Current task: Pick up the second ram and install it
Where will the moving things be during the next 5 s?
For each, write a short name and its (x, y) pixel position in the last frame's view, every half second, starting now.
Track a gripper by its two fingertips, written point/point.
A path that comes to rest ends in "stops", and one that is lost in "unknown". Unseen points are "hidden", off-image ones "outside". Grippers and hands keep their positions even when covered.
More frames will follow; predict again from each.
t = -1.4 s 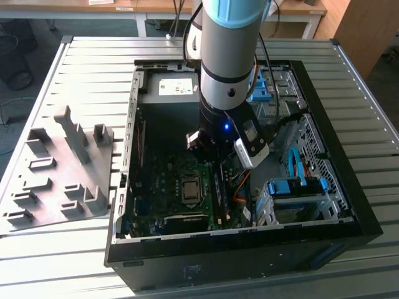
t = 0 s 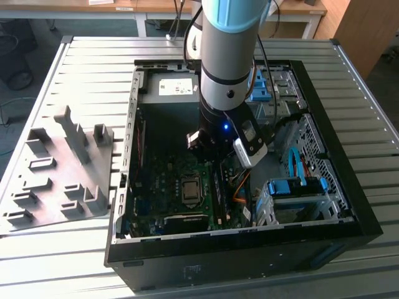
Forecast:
RAM stick: (218, 180) (217, 182) (217, 183) (217, 185) (217, 186) stops
black robot gripper: (216, 177)/(220, 176) (216, 178)/(220, 178) (215, 180)/(220, 179) (215, 182)/(219, 181) (215, 182)/(220, 182) (215, 183)/(220, 182) stops

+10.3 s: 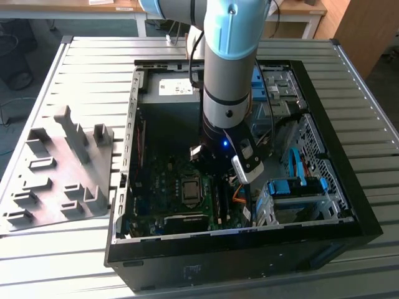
black robot gripper: (215, 186)/(219, 186) (215, 186)/(220, 185) (214, 186)/(221, 185) (213, 185)/(222, 185) (213, 185)/(223, 185) (213, 180)/(224, 180) (214, 174)/(225, 173) (214, 169)/(226, 169) (214, 169)/(226, 168) (214, 167)/(225, 167) (214, 164)/(223, 163)

